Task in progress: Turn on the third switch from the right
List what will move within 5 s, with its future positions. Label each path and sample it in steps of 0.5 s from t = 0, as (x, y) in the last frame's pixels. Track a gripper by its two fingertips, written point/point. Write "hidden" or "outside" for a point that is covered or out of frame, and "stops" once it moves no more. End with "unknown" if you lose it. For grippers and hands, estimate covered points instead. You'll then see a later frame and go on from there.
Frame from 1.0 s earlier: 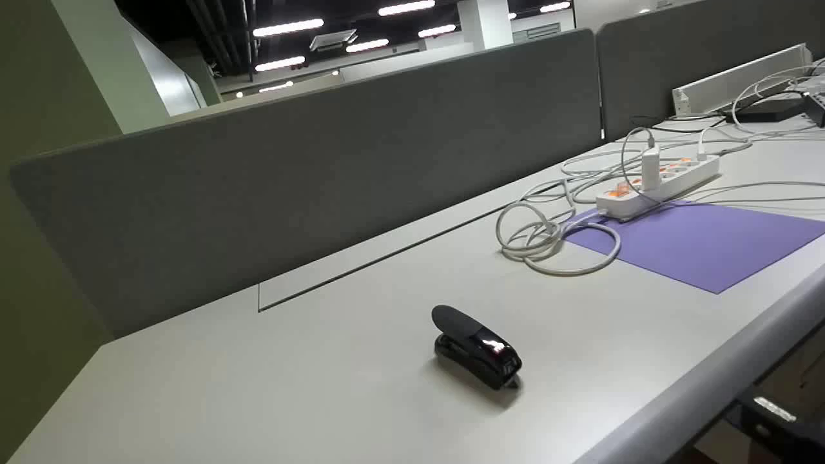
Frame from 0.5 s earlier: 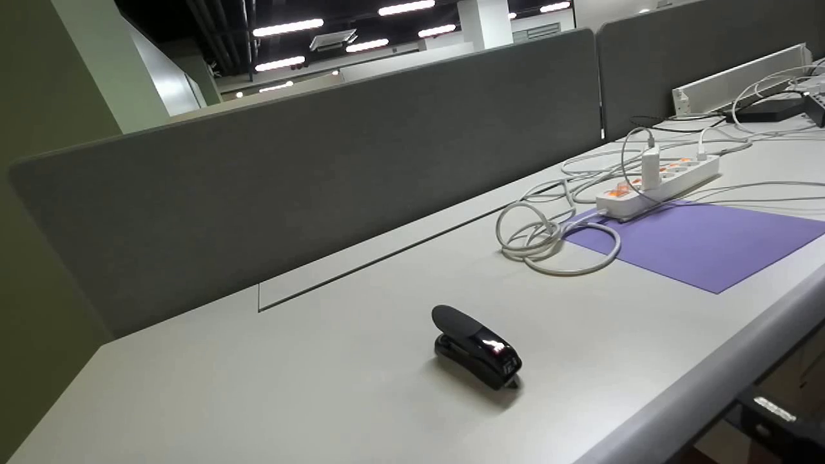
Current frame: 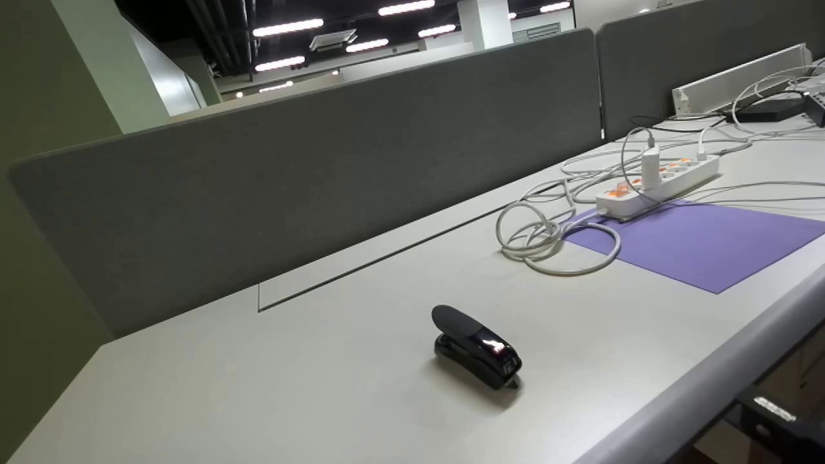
black two-finger gripper: outside outside outside outside outside (634, 52)/(670, 42) (631, 82)/(652, 76) (639, 96)/(650, 92) (650, 107)/(656, 105) (654, 131)/(659, 130) (652, 151)/(656, 150)

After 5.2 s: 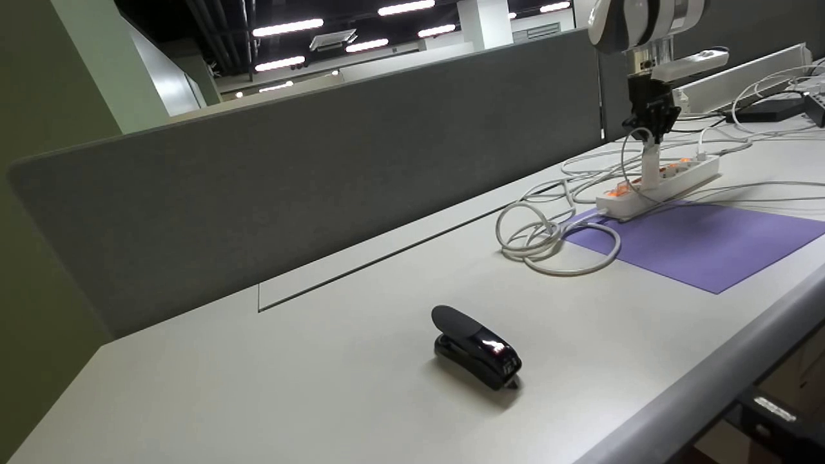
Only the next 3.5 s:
black two-finger gripper: (651, 157)/(655, 156) (663, 163)/(668, 161) (663, 167)/(668, 165) stops

